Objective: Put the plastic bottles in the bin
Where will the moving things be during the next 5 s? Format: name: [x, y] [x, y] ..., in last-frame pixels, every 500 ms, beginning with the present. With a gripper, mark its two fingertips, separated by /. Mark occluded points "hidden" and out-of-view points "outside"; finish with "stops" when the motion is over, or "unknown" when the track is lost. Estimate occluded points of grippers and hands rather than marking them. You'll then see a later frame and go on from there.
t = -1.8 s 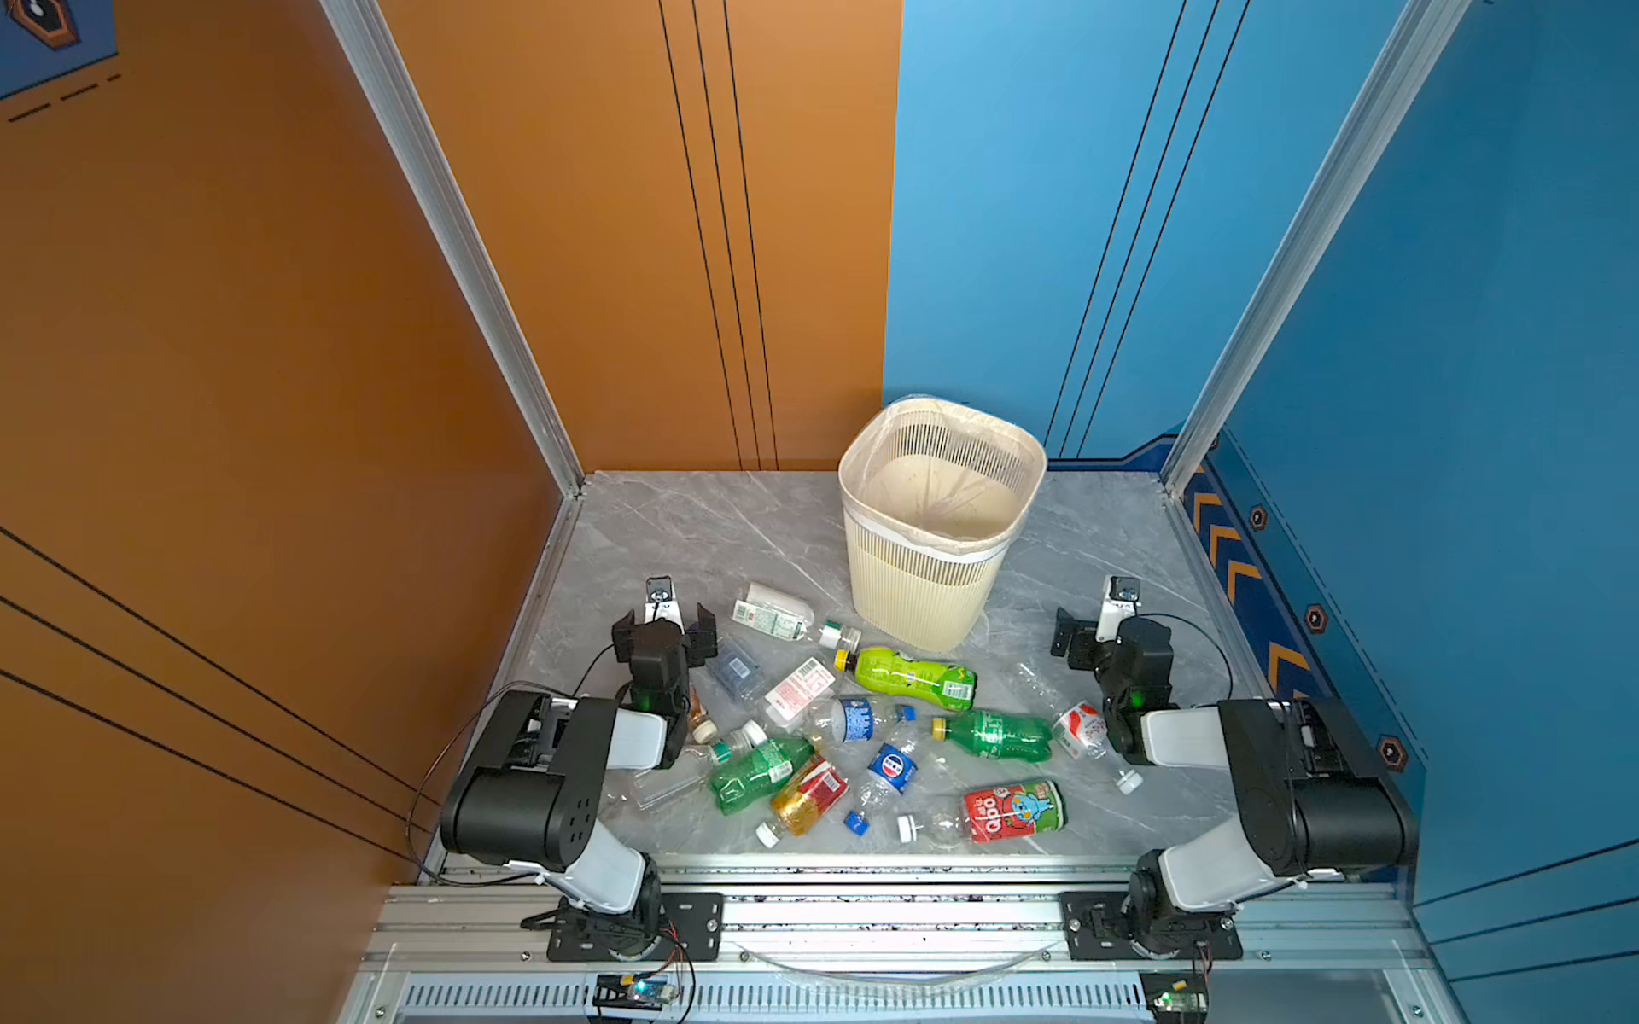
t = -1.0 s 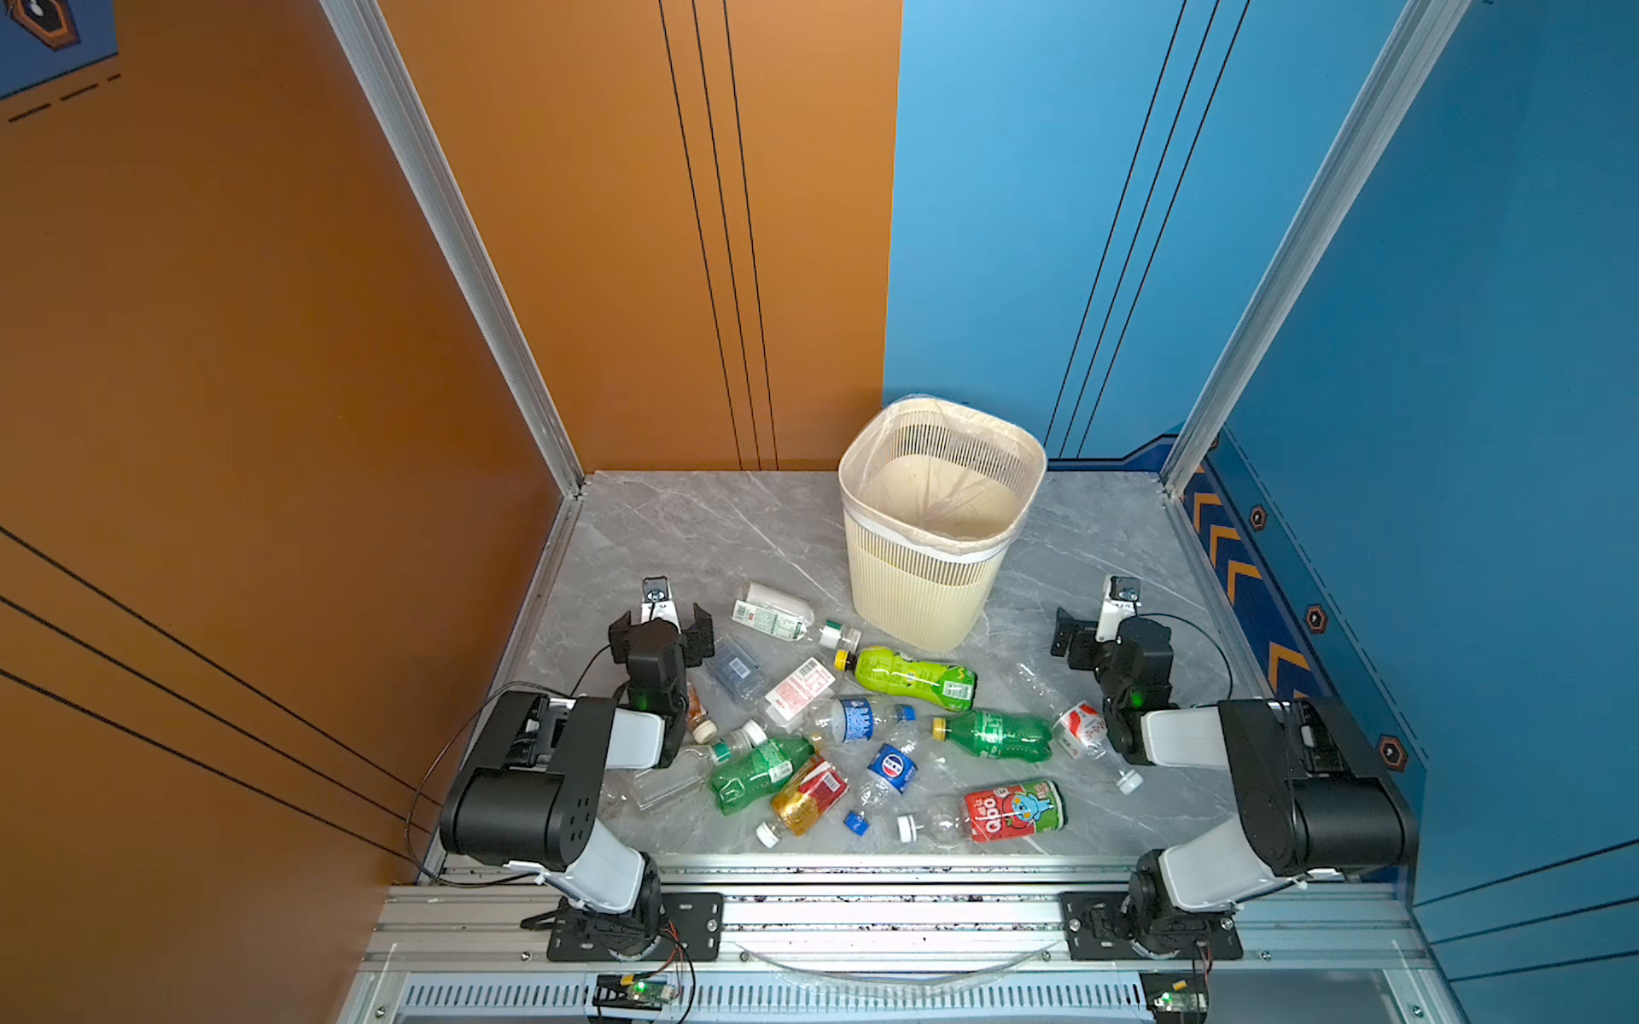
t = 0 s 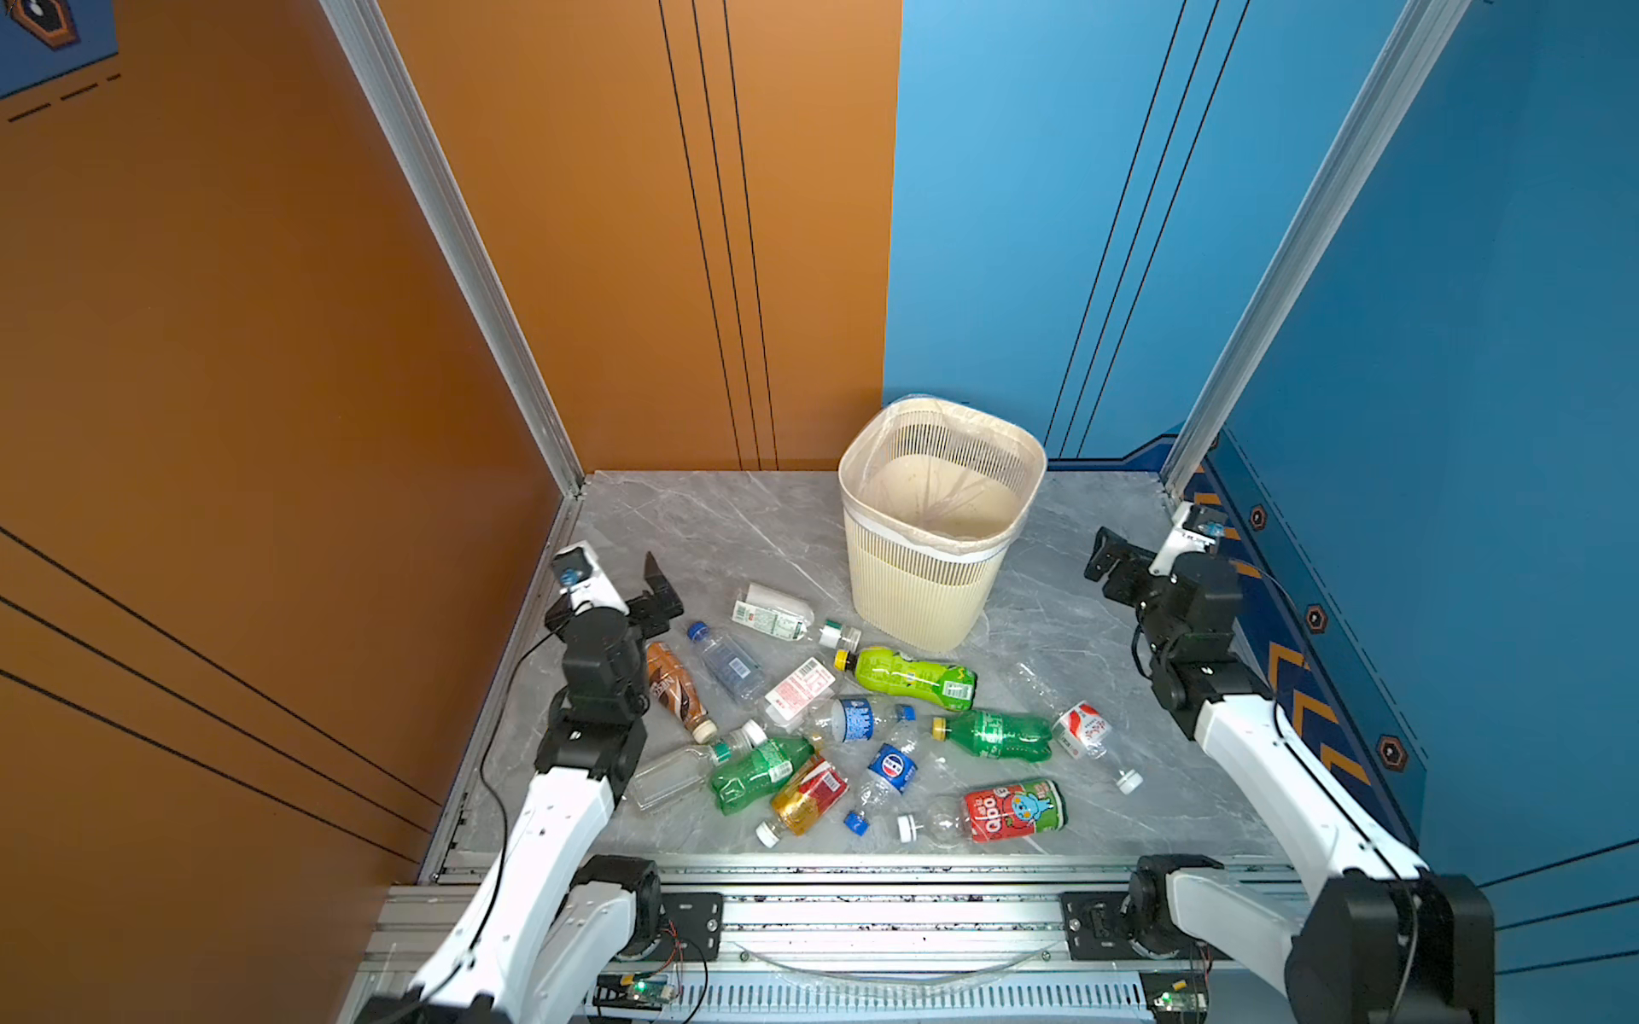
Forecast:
clear bottle with red label: [1076, 724] [1076, 724] [1076, 724] [1080, 726] [1084, 726] [1086, 714] [1109, 643] [1090, 468] [999, 406] [960, 435] [938, 480]
robot's left gripper: [580, 586]/[649, 559] [600, 662]/[659, 627] [607, 665]/[664, 629] [603, 669]/[660, 632] [602, 673]/[656, 633] [596, 681]/[650, 639] [596, 688]/[648, 644] [603, 690]/[654, 646] [610, 694]/[660, 650] [616, 696]/[664, 652] [626, 691]/[673, 647]
robot's right gripper: [1104, 534]/[1168, 558] [1025, 668]/[1088, 678] [1028, 684]/[1094, 692] [1034, 677]/[1101, 683] [1040, 690]/[1105, 696] [1050, 685]/[1085, 686] [1092, 593]/[1129, 598] [1094, 425]/[1133, 430] [972, 352]/[1006, 352] [936, 404]/[980, 399] [996, 423]/[1074, 420]

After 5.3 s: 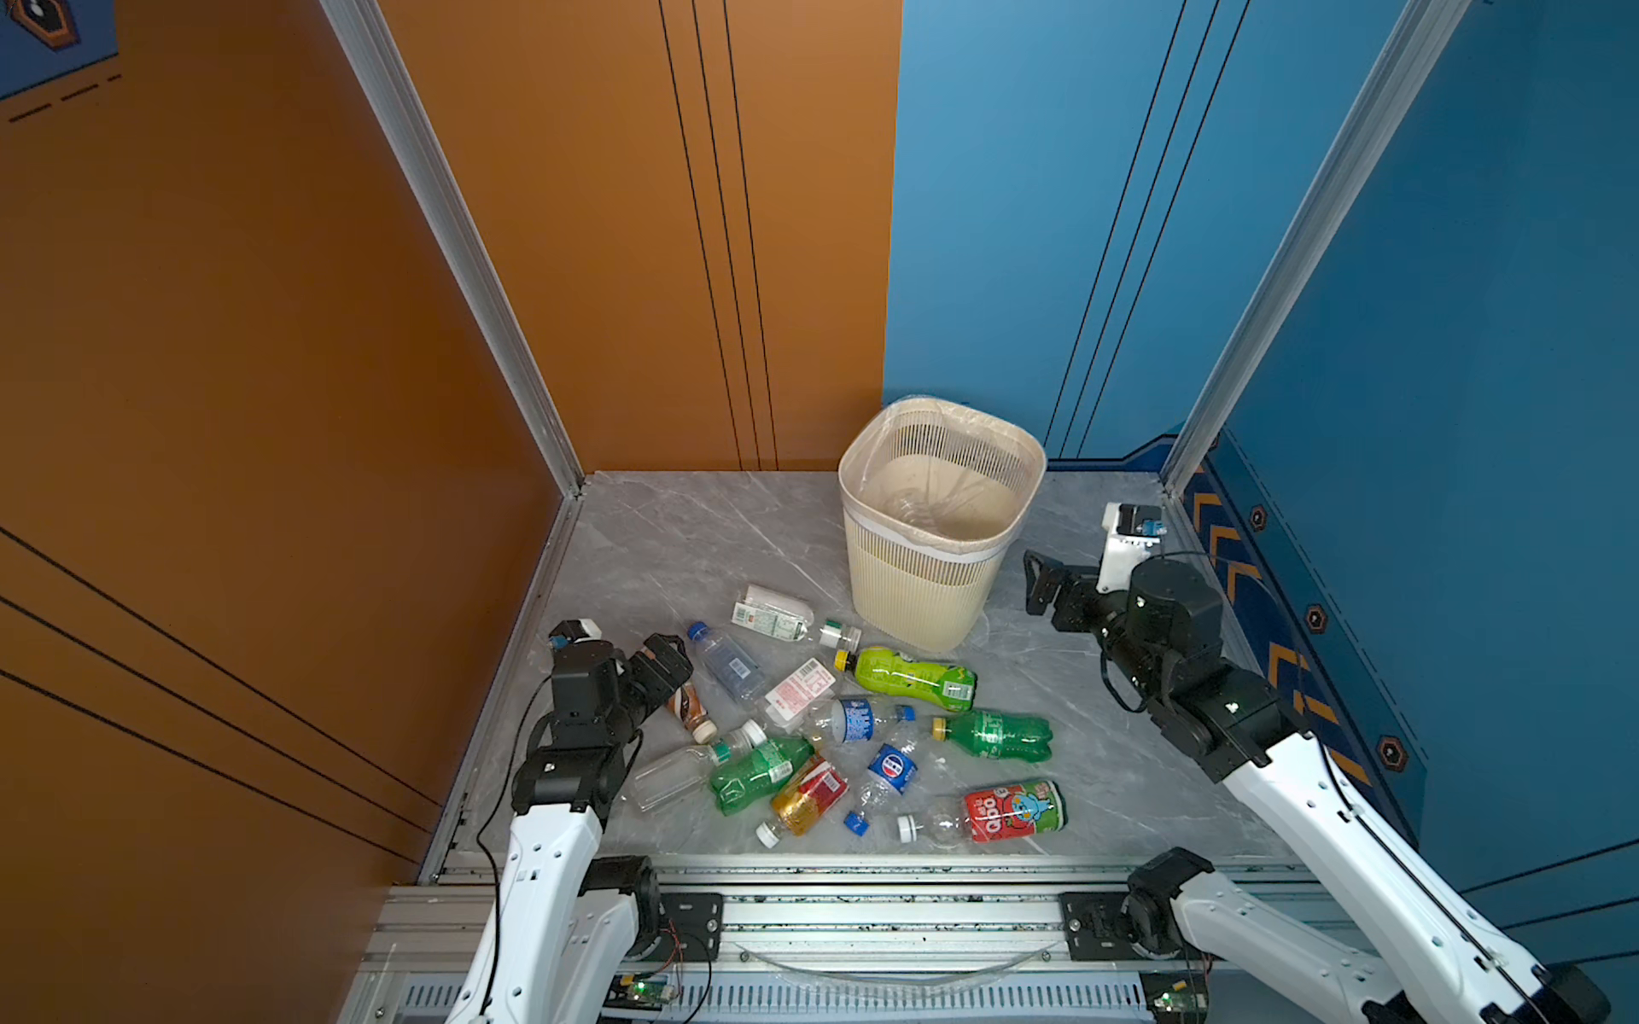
brown coffee bottle: [676, 689] [676, 689] [676, 689] [676, 689] [676, 687] [669, 667] [635, 596] [735, 474] [884, 407] [887, 468] hidden
robot's left gripper: [633, 683]/[679, 641] [625, 707]/[677, 663] [630, 730]/[702, 703] [627, 700]/[688, 668] [650, 694]/[694, 669] [649, 677]/[680, 657] [622, 599]/[653, 580] [724, 466]/[758, 462] [866, 394]/[898, 401] [874, 416]/[910, 425] [845, 420]/[912, 434]
robot's right gripper: [1028, 556]/[1100, 561] [1024, 588]/[1092, 597] [1027, 594]/[1093, 605] [1051, 595]/[1117, 609] [1060, 599]/[1126, 614] [1063, 598]/[1129, 614] [1057, 594]/[1120, 613] [1059, 601]/[1120, 622] [1071, 606]/[1133, 628] stops

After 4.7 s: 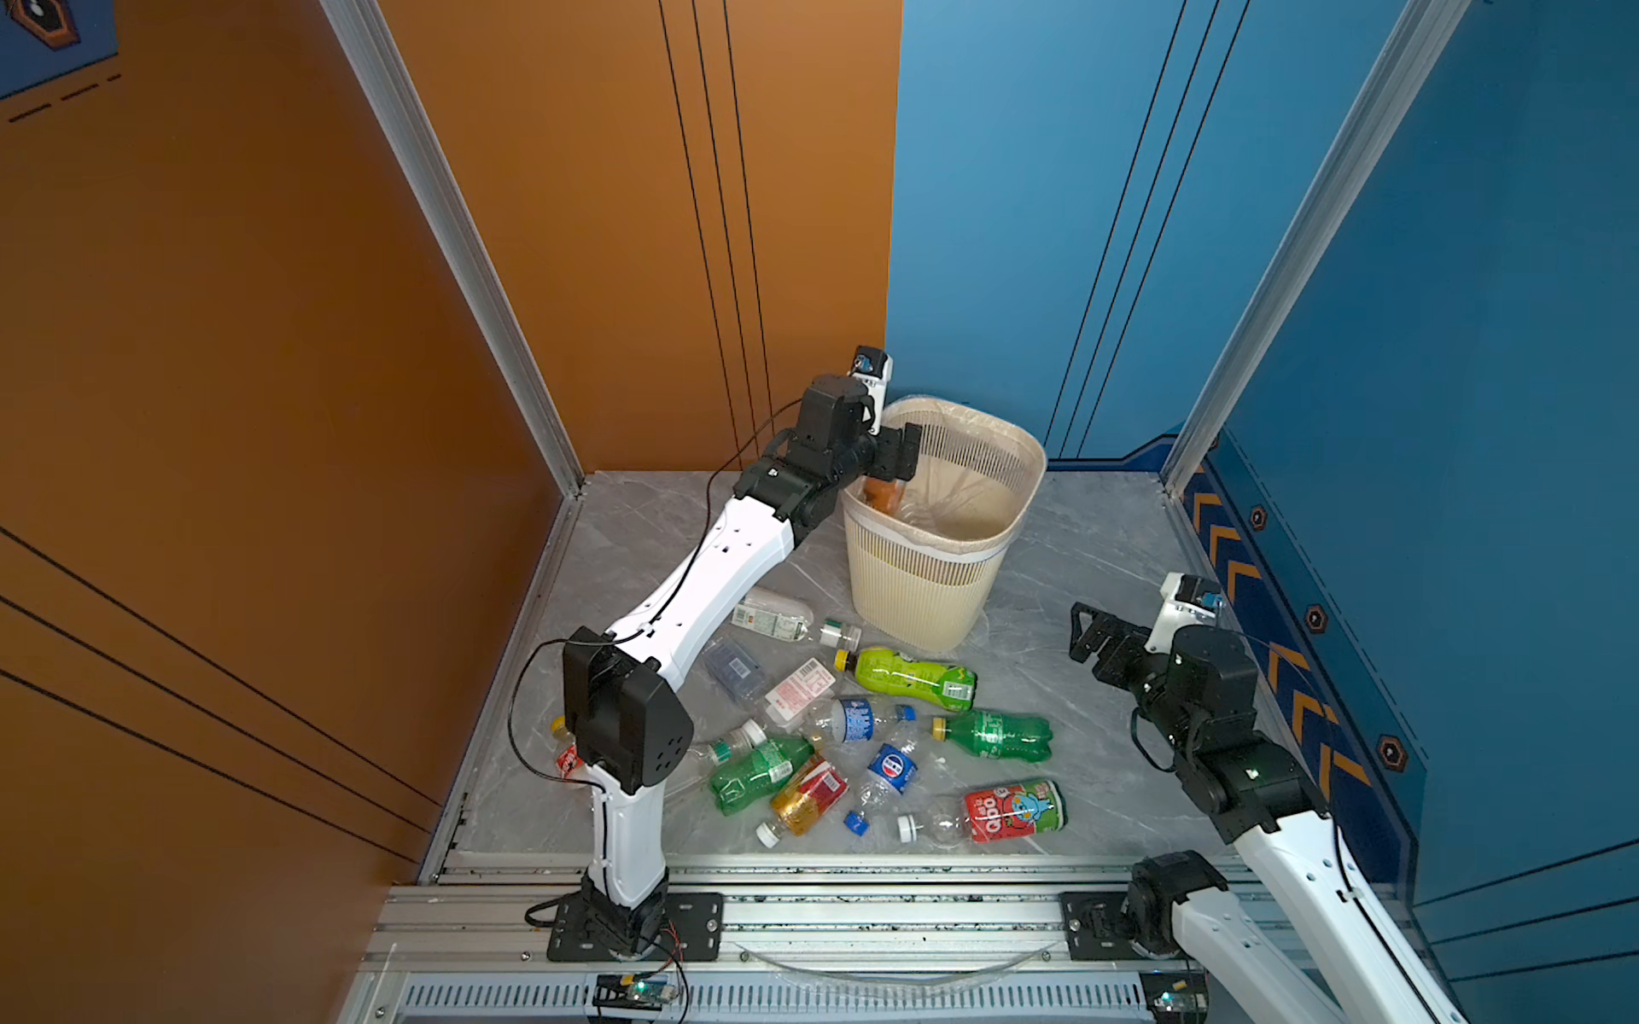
lime green bottle: [912, 676] [912, 676] [912, 676] [912, 676] [912, 676] [908, 672] [902, 657] [896, 628] [903, 569] [953, 482] [955, 487]
robot's left gripper: [859, 414]/[922, 429] [793, 437]/[865, 447] [677, 620]/[744, 606] [656, 639]/[721, 617] [635, 659]/[697, 630] [626, 665]/[687, 634] stops
robot's right gripper: [1076, 607]/[1138, 631] [1064, 621]/[1126, 643] [1029, 637]/[1091, 649] [932, 667]/[989, 641] [899, 692]/[947, 653] [893, 691]/[934, 652] [897, 675]/[921, 646] [890, 641]/[915, 614] [905, 603]/[934, 578] [962, 464]/[999, 450] [972, 419]/[1009, 410]

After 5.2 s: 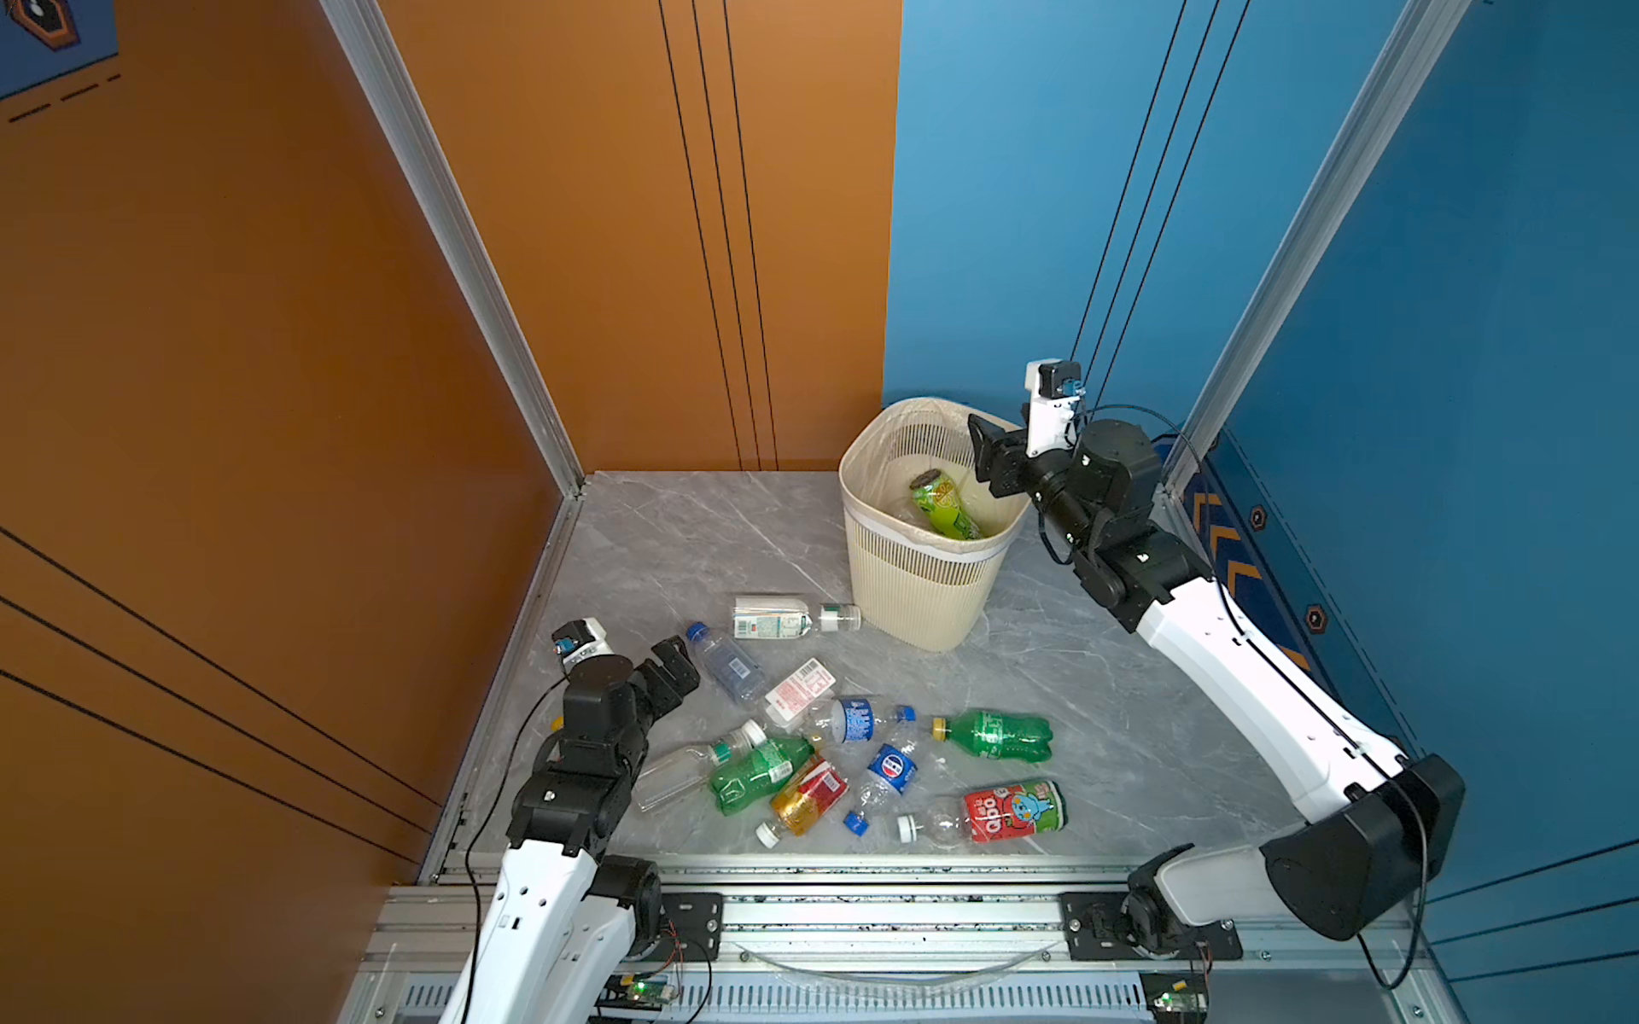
clear bottle with white and green label: [791, 617] [791, 617] [791, 617] [791, 617] [786, 609] [777, 595] [755, 557] [707, 471] [786, 438] [937, 389] [955, 410]
robot's left gripper: [625, 679]/[680, 642] [651, 653]/[710, 627] [733, 588]/[793, 612] [748, 581]/[786, 628] [750, 590]/[784, 634] [750, 594]/[781, 631] [734, 583]/[759, 602] [690, 506]/[726, 512] [767, 466]/[801, 482] [904, 406]/[930, 431] [919, 422]/[941, 448]
robot's right gripper: [973, 418]/[1024, 407] [1013, 557]/[1080, 550] [1018, 598]/[1080, 597] [1028, 602]/[1090, 601] [1030, 606]/[1092, 605] [1036, 607]/[1098, 607] [1038, 605]/[1101, 607] [1038, 604]/[1100, 608] [1041, 603]/[1102, 608] [1054, 605]/[1114, 611] [1058, 613]/[1118, 619]

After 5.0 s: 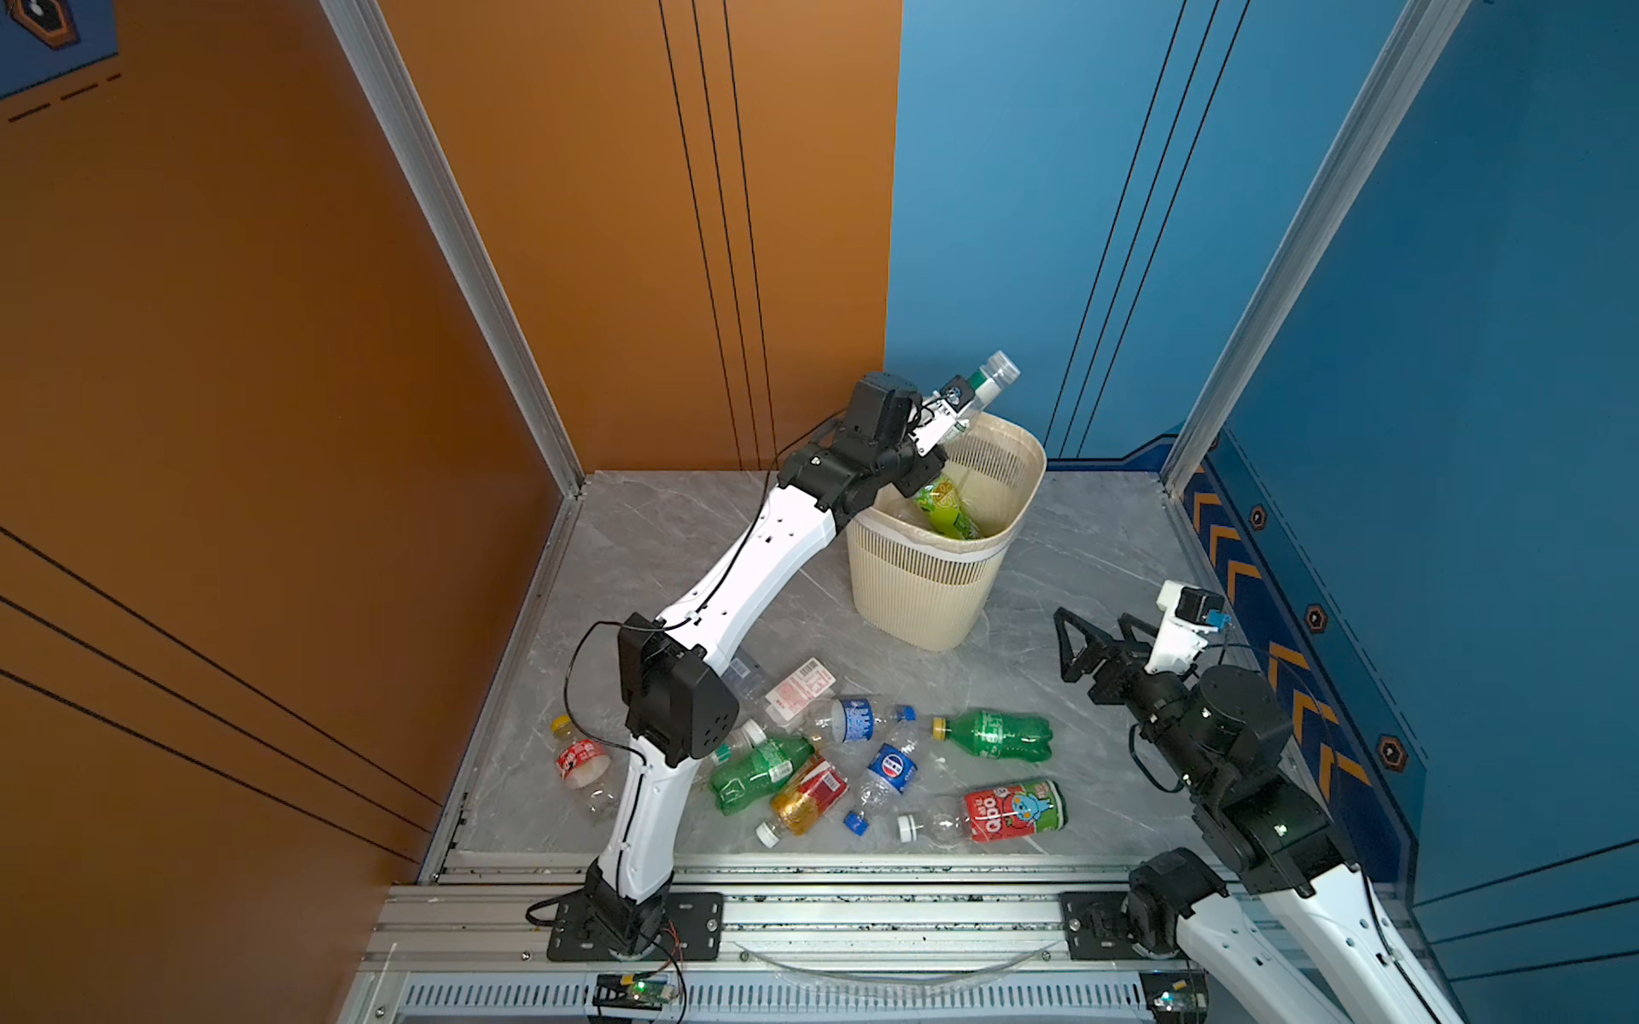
dark green bottle with yellow cap: [996, 735] [996, 735] [996, 735] [996, 735] [996, 735] [1000, 733] [1018, 721] [1029, 712] [1033, 709] [1060, 669] [1085, 548]
robot's left gripper: [919, 422]/[941, 448] [886, 414]/[938, 465] [751, 558]/[820, 578] [677, 605]/[745, 598] [665, 608]/[732, 598] [655, 612]/[721, 600] [650, 614]/[716, 601] [646, 619]/[711, 604] [640, 619]/[706, 603] [641, 624]/[705, 605] [641, 651]/[702, 626]
robot's right gripper: [1058, 613]/[1118, 619] [1054, 613]/[1114, 620] [1040, 630]/[1102, 638] [992, 685]/[1056, 676] [964, 740]/[1023, 709] [970, 748]/[1027, 713] [990, 727]/[1044, 701] [990, 708]/[1038, 688] [990, 711]/[1031, 694] [1013, 679]/[1053, 668] [1068, 530]/[1118, 529]

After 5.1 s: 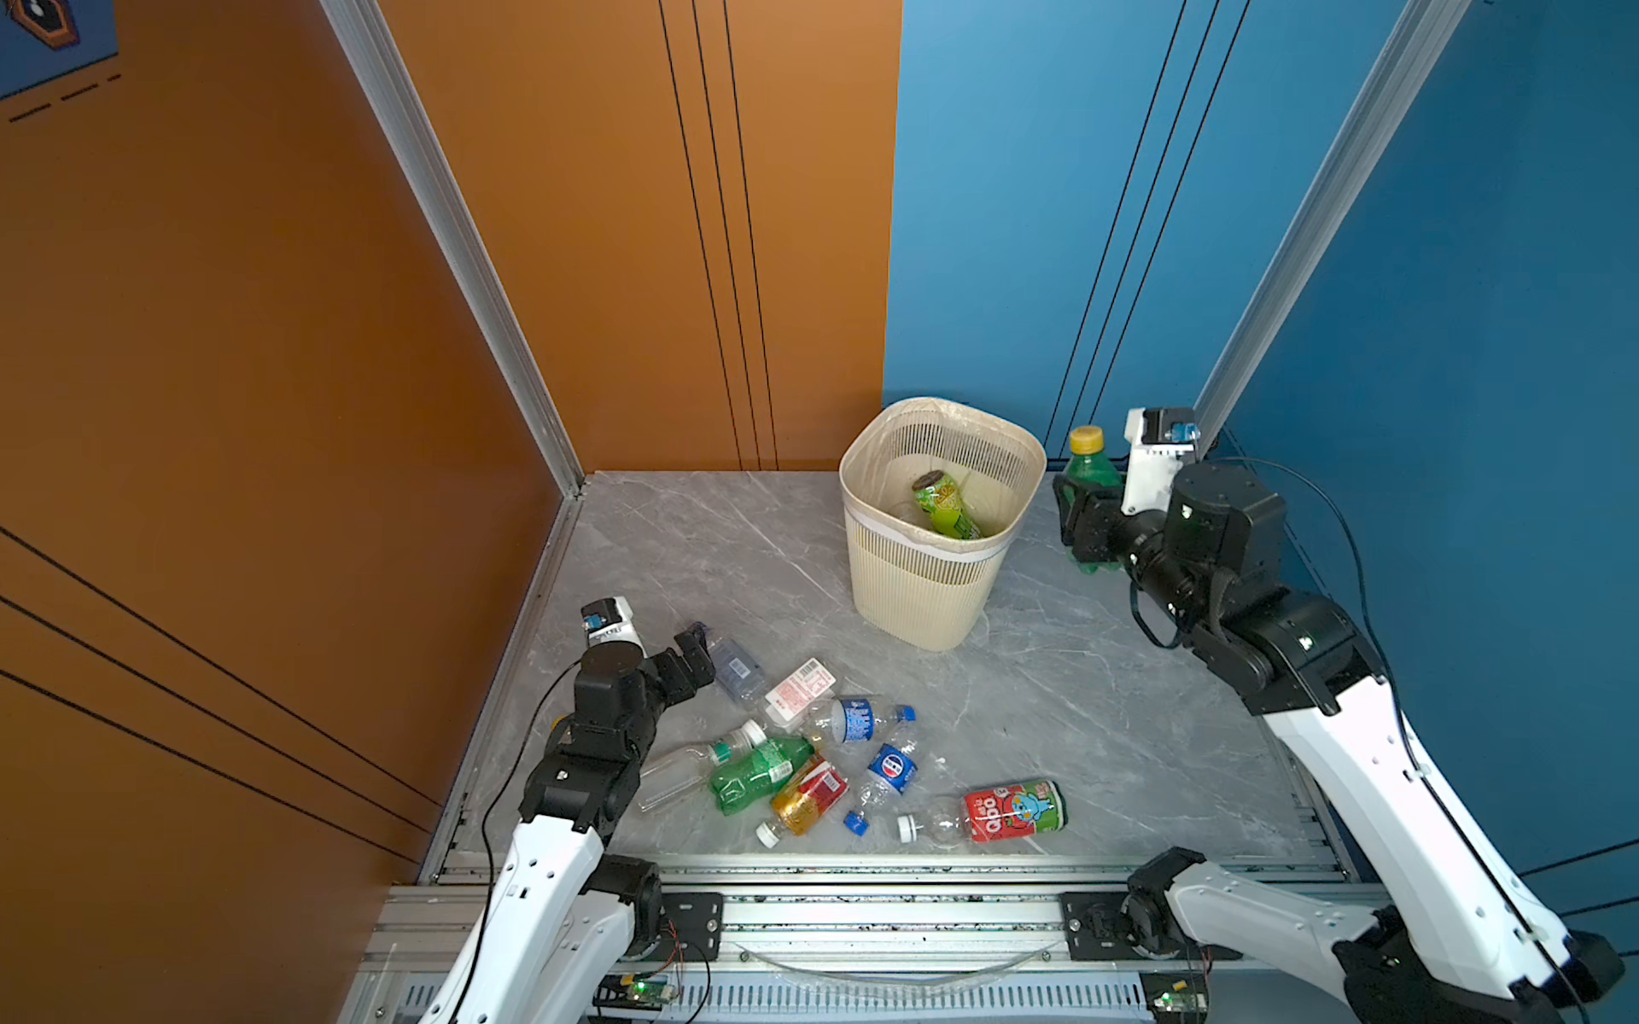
dark green bottle with yellow cap: [1091, 502] [1020, 447] [986, 468] [986, 504] stops
clear water bottle with blue cap: [730, 666] [730, 666] [730, 666] [730, 666] [730, 666] [730, 666] [730, 664] [739, 609] [750, 549] [810, 470] [896, 397]
robot's left gripper: [639, 656]/[700, 631] [634, 669]/[693, 641] [638, 674]/[696, 645] [649, 679]/[705, 649] [676, 678]/[733, 648] [700, 673]/[752, 647] [723, 668]/[756, 649] [727, 627]/[753, 612] [727, 576]/[752, 566] [803, 455]/[833, 455] [891, 412]/[920, 416]
robot's right gripper: [1059, 479]/[1108, 479] [982, 402]/[1025, 399] [968, 403]/[1036, 401] [1037, 526]/[1108, 530] [1030, 590]/[1097, 598] [1035, 594]/[1103, 602] [1040, 599]/[1108, 608] [1042, 600]/[1110, 610] [1037, 605]/[1103, 615] [1041, 605]/[1106, 616] [1052, 608]/[1118, 619]

